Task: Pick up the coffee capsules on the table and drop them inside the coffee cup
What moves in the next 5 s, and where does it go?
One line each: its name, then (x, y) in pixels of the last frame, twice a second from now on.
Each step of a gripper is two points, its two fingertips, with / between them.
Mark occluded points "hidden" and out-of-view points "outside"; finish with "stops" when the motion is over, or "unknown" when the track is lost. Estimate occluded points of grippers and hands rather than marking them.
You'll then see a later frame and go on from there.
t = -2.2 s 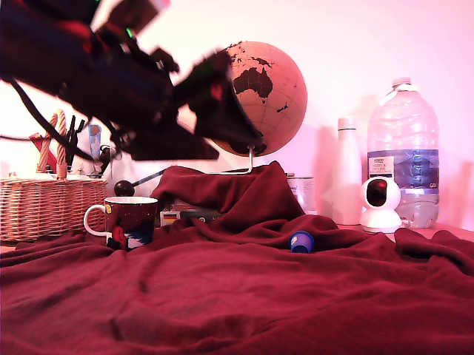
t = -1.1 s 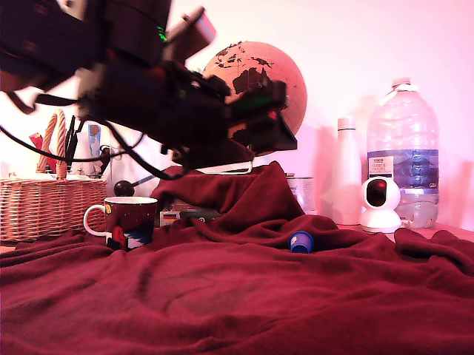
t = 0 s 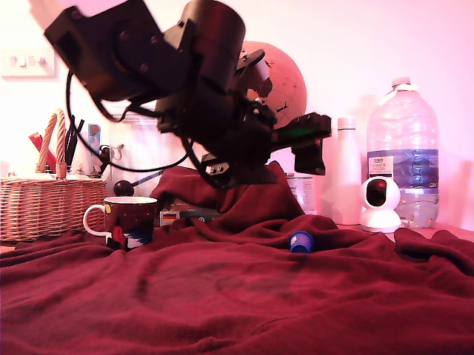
blue coffee capsule: (301, 243) (301, 243) (301, 243) (301, 243) (301, 243) (302, 243) (303, 243) (276, 220) (242, 192) (208, 164) (154, 160)
gripper: (280, 179)/(325, 169) (281, 203)/(325, 193) (296, 218)/(339, 209) (289, 236)/(329, 223) (288, 245)/(325, 232) (291, 258)/(322, 249) (296, 256)/(311, 253) (282, 250)/(296, 250) (255, 193)/(266, 193) (196, 165)/(206, 165) (137, 168)/(148, 167)

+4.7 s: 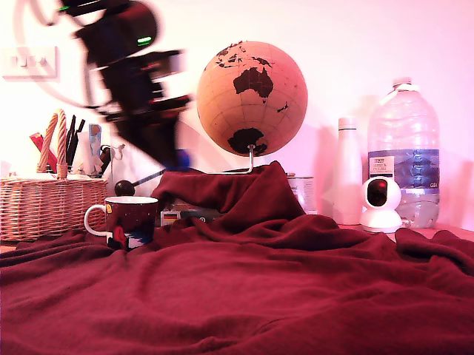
blue coffee capsule: (177, 160) (139, 160) (126, 160) (126, 165) (128, 176) (130, 187) (130, 184) (135, 193) (141, 207) stops
gripper: (165, 167)/(176, 167) (126, 168)/(137, 166) (115, 166)/(127, 165) (115, 170)/(127, 169) (115, 179)/(127, 178) (120, 188)/(132, 187) (119, 189)/(131, 188) (114, 189)/(138, 187) (117, 190)/(132, 189) (119, 118)/(119, 118) (108, 26)/(109, 26)

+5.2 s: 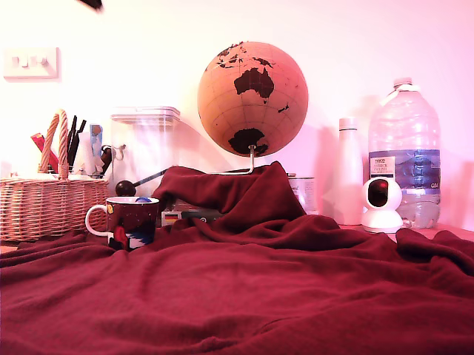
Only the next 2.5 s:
gripper: (95, 3)/(96, 3) (79, 46)/(80, 46) (57, 98)/(57, 98) (9, 138)/(9, 138) outside outside

